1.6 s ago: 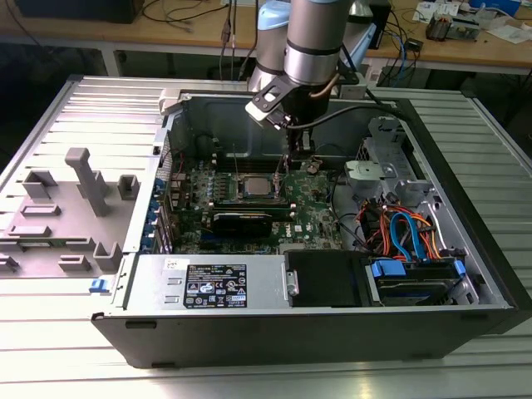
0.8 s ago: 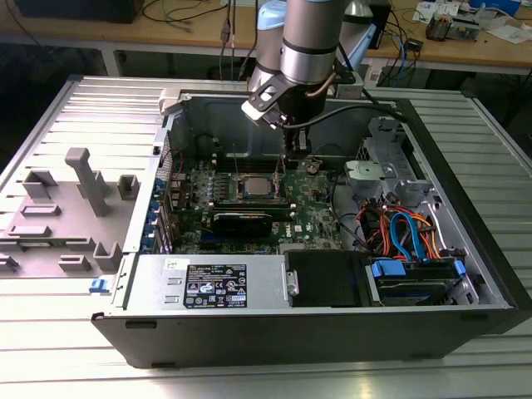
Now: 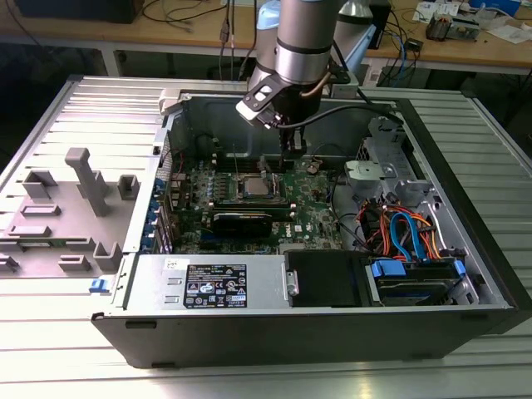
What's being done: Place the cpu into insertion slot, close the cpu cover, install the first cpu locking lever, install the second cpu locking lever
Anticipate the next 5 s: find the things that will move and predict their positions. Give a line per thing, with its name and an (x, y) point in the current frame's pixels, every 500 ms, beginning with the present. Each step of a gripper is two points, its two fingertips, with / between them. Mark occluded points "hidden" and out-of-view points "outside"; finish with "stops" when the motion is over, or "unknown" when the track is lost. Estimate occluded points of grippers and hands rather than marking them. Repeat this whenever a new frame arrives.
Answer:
metal CPU socket cover: (266, 175) (258, 185) stops

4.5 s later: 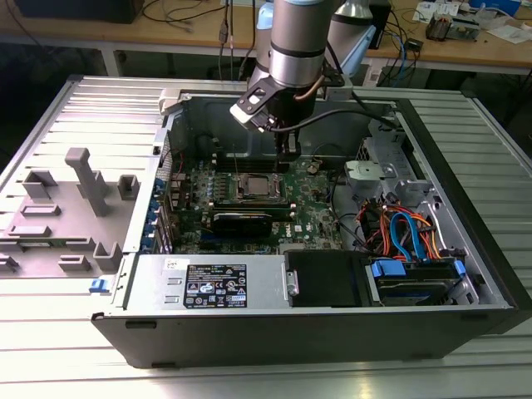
gripper: (281, 170)/(281, 170) (281, 170)/(281, 170) (281, 171)/(281, 170) (281, 172)/(281, 172) (280, 174)/(280, 174) (277, 175)/(277, 175) (270, 175)/(270, 175) (261, 177)/(261, 176) (255, 178)/(255, 178) (248, 180)/(248, 179) (246, 184)/(246, 184)

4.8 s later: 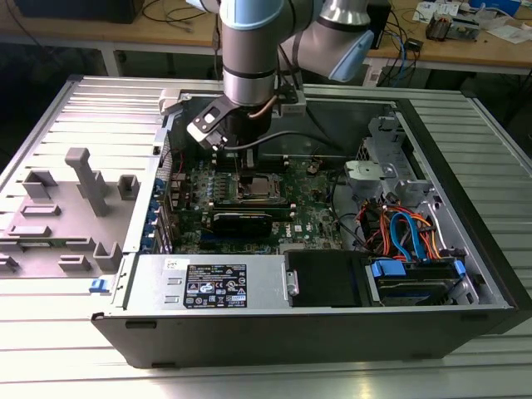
gripper: (247, 181)/(246, 181) (246, 185)/(246, 185) (246, 186)/(246, 186) (246, 185)/(246, 185) (252, 185)/(252, 185) (263, 185)/(263, 185) stops

